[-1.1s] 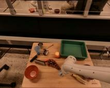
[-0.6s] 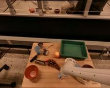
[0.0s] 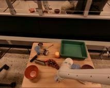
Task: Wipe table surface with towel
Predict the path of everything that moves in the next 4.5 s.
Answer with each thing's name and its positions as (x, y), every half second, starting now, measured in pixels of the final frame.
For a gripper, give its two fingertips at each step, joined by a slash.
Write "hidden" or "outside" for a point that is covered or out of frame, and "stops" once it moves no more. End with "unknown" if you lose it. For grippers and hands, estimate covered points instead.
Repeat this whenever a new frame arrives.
small blue towel: (57, 78) (57, 77) (56, 76) (57, 74) (60, 72) (63, 72) stops
robot's right gripper: (59, 77)/(58, 76) (57, 76)/(57, 76) (57, 75)/(56, 74) (58, 73)/(58, 72) (62, 71)/(62, 70) (64, 71)/(64, 71) (64, 72)/(64, 71) (64, 72)/(64, 71) (65, 72)/(64, 70) (66, 76)/(62, 67)

